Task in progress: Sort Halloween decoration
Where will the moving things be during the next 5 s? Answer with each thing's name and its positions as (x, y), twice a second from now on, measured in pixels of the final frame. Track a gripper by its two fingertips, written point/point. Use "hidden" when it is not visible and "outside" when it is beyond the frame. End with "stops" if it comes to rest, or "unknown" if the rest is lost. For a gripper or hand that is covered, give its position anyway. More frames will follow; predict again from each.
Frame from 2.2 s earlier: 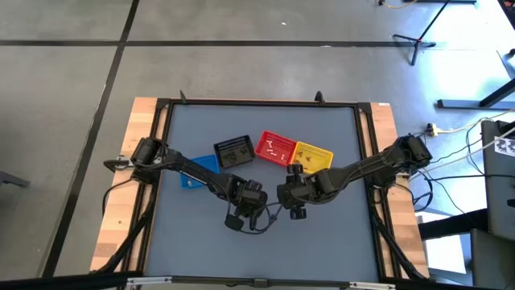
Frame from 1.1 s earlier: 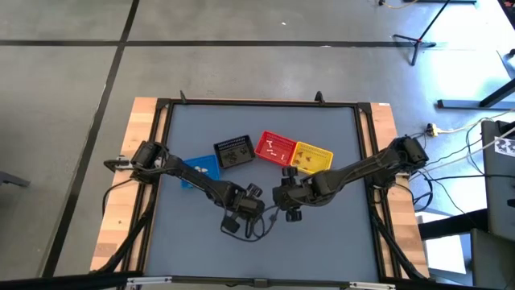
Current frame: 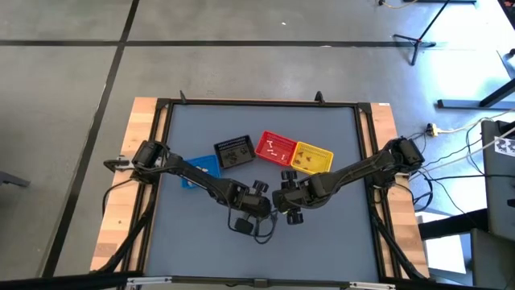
robot's left gripper: (263, 211)/(263, 211) (260, 212)/(260, 212) (257, 212)/(257, 212) (258, 212)/(258, 212) (250, 211)/(250, 211) (247, 218)/(247, 218) stops
robot's right gripper: (281, 202)/(280, 193) (281, 202)/(280, 192) (281, 202)/(280, 193) (281, 208)/(279, 198) (273, 219)/(270, 209) (273, 225)/(269, 216) (274, 224)/(269, 215) (273, 224)/(269, 216) (275, 224)/(271, 215) (272, 225)/(268, 216) (271, 227)/(268, 217)

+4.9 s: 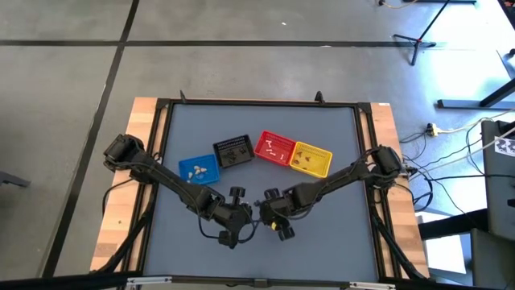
robot's left gripper: (248, 219)/(248, 219) (248, 219)/(248, 219) (248, 219)/(248, 219) (248, 219)/(248, 219) (248, 219)/(248, 219) (248, 219)/(248, 219) (248, 219)/(248, 219) (239, 212)/(239, 212) (232, 202)/(232, 202) stops
robot's right gripper: (271, 226)/(268, 217) (269, 224)/(267, 214) (270, 227)/(268, 217) (269, 228)/(268, 218) (269, 228)/(267, 218) (269, 226)/(268, 221) (269, 226)/(268, 221) (262, 226)/(261, 221) (243, 189)/(242, 184) (240, 155)/(240, 150) (241, 153)/(241, 148)

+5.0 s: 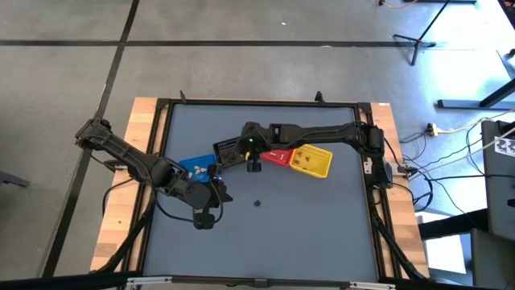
robot's left gripper: (232, 200)/(232, 200) (232, 200)/(232, 200) (234, 196)/(234, 196) (242, 196)/(242, 196) (253, 198)/(253, 200) (258, 203)/(261, 212) (257, 200)/(261, 208) (258, 198)/(263, 206) (256, 201)/(260, 208) (258, 206)/(259, 206) (261, 214)/(261, 214)
robot's right gripper: (241, 153)/(241, 148) (241, 153)/(241, 148) (244, 156)/(244, 144) (265, 164)/(263, 150) (304, 187)/(301, 173) (300, 199)/(299, 185) (294, 201)/(293, 187) stops

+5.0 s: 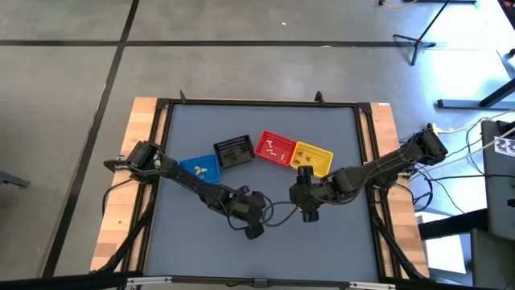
robot's left gripper: (261, 214)/(261, 214) (257, 219)/(257, 219) (255, 219)/(255, 219) (267, 213)/(267, 213) (275, 212)/(275, 212) (273, 214)/(274, 217) (268, 210)/(270, 220) (267, 210)/(267, 220) (266, 214)/(266, 218) (270, 215)/(270, 219) (272, 210)/(272, 215)

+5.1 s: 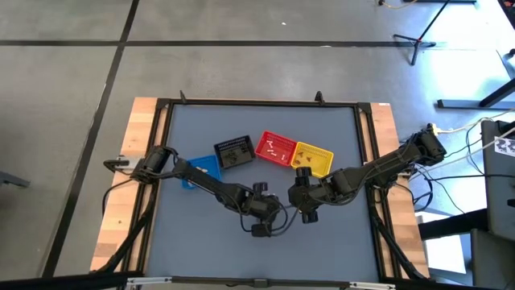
robot's left gripper: (272, 210)/(272, 214) (266, 198)/(266, 203) (253, 179)/(253, 184) (244, 156)/(244, 160) (242, 150)/(243, 154) (241, 148)/(242, 157) (239, 145)/(240, 153) (223, 134)/(225, 140) (212, 143)/(214, 147) (205, 149)/(206, 152) (201, 154)/(202, 157)
robot's right gripper: (292, 202)/(291, 188) (292, 203)/(291, 189) (292, 202)/(291, 188) (292, 202)/(291, 188) (292, 202)/(291, 188) (292, 202)/(291, 188) (293, 202)/(291, 188) (294, 201)/(292, 188) (293, 196)/(293, 193) (291, 195)/(291, 195) (298, 188)/(298, 187)

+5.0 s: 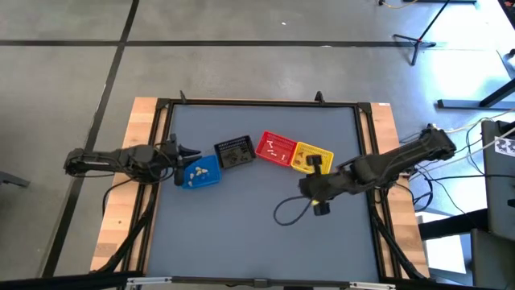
robot's right gripper: (298, 188)/(298, 187) (317, 167)/(317, 167) (330, 161)/(330, 161) (337, 161)/(337, 161) (331, 163)/(331, 162) (328, 165)/(328, 165) (325, 153)/(325, 153) stops

